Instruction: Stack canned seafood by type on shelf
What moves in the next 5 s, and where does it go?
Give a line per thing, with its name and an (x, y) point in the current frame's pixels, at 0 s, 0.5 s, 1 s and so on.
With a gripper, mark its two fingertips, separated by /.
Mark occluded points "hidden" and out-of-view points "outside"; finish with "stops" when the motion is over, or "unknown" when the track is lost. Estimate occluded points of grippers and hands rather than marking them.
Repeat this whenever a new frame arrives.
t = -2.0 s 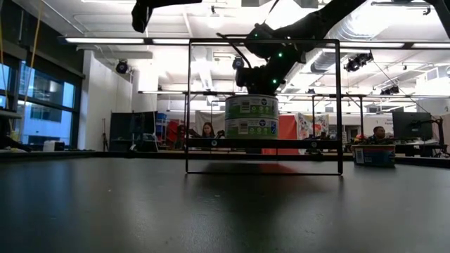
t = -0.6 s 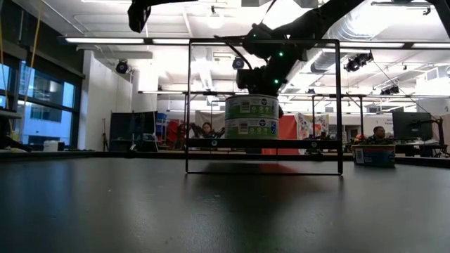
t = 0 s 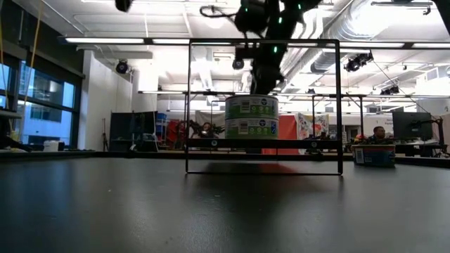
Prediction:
left gripper: outside outside outside outside outside outside outside (64, 28)/(63, 27) (129, 52)/(129, 49) (164, 88)/(164, 84) (157, 111)/(157, 108)
right gripper: (253, 103)/(259, 104) (290, 84)/(292, 84) outside outside outside outside outside (319, 49)/(323, 49) (267, 89)/(273, 89) (325, 143)/(331, 144) (277, 164)/(282, 165)

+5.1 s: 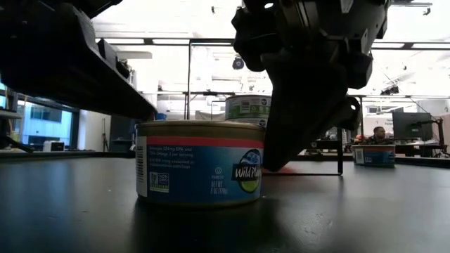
blue Wild Planet tuna can: (201, 164) (174, 154) (70, 123) (16, 117) (8, 117) hidden hidden (210, 22) (266, 62) hidden hidden
left gripper: (155, 116)/(155, 112) (158, 124)/(157, 121) (116, 141)/(115, 138) outside outside outside (44, 14)/(44, 12) (74, 25)/(73, 22) (119, 44)/(118, 41) (148, 59)/(148, 56) (163, 69)/(163, 66)
right gripper: (267, 169)/(273, 169) (252, 140)/(258, 141) (187, 44)/(193, 46) outside (46, 74)/(60, 81) outside outside (204, 15)/(224, 14) (263, 54)/(273, 54) (278, 86)/(285, 88) (257, 105)/(265, 108)

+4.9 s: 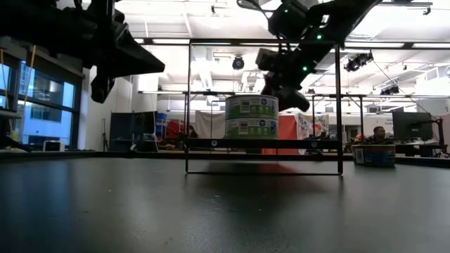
blue Wild Planet tuna can: (374, 155) (374, 155) (374, 155) (374, 155) (374, 155) (374, 155) (374, 155) (374, 155) (394, 157) (414, 159) (441, 160)
left gripper: (164, 69)/(164, 66) (161, 69)/(161, 67) (160, 72)/(160, 70) (159, 75)/(159, 72) (158, 77)/(158, 74) (159, 75)/(159, 73) (161, 67)/(161, 65) (164, 59)/(164, 57) outside outside outside
right gripper: (259, 104)/(267, 107) (249, 110)/(258, 113) (249, 112)/(257, 115) (250, 113)/(259, 117) (253, 112)/(263, 116) (274, 115)/(284, 119) (322, 131)/(330, 132) (370, 146)/(376, 146) (394, 145)/(401, 145) (419, 144)/(425, 144) outside

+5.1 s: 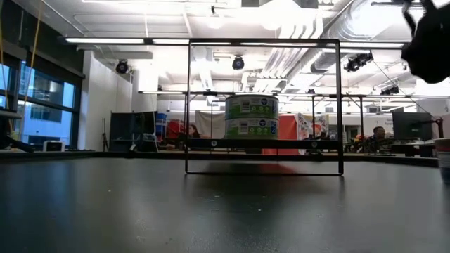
blue Wild Planet tuna can: (449, 161) (387, 167) (311, 167) (311, 167) (311, 167) (312, 164) (271, 142) (244, 136) (231, 139) (226, 143) (226, 143)
left gripper: outside outside outside (252, 108)/(253, 103) (265, 118)/(266, 114) (268, 122)/(269, 118) (215, 174)/(219, 168) (132, 137)/(135, 131) (107, 63)/(110, 58) (100, 72)/(103, 67) (96, 72)/(99, 67)
right gripper: outside (385, 120)/(394, 119) outside (397, 35)/(404, 35) (418, 166)/(426, 167) (389, 155)/(397, 155) (323, 55)/(328, 55) outside outside (188, 33)/(226, 60) (196, 84)/(254, 104)

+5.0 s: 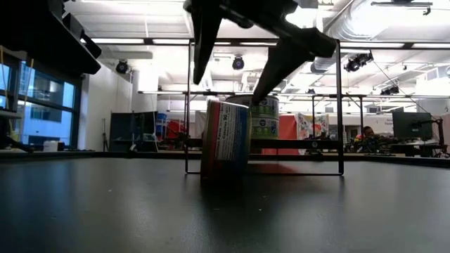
blue Wild Planet tuna can: (226, 143) (230, 142) (259, 102) (327, 4) (298, 39) (271, 66) (257, 77) hidden hidden hidden hidden
left gripper: (96, 72)/(99, 67) (99, 72)/(102, 67) (101, 72)/(104, 68) (102, 72)/(105, 68) (81, 27)/(82, 26) (110, 13)/(110, 12) (180, 37)/(180, 34) (200, 48)/(200, 46) (199, 50)/(199, 47) stops
right gripper: (196, 84)/(254, 104) (202, 116)/(256, 119) (206, 135)/(257, 128) outside outside (271, 55)/(283, 65) (257, 75)/(266, 92) (251, 100)/(262, 115) (243, 99)/(256, 118) (246, 103)/(259, 122) (242, 93)/(260, 124)

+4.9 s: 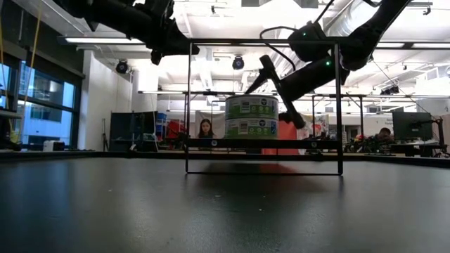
left gripper: (198, 52)/(198, 49) (198, 54)/(198, 51) (198, 55)/(198, 52) outside outside outside outside outside outside outside (257, 63)/(258, 58)
right gripper: (244, 95)/(262, 125) (235, 85)/(253, 118) (233, 89)/(262, 115) (250, 65)/(268, 85) (267, 42)/(275, 55) (291, 19)/(291, 25) outside outside outside outside (357, 148)/(364, 149)

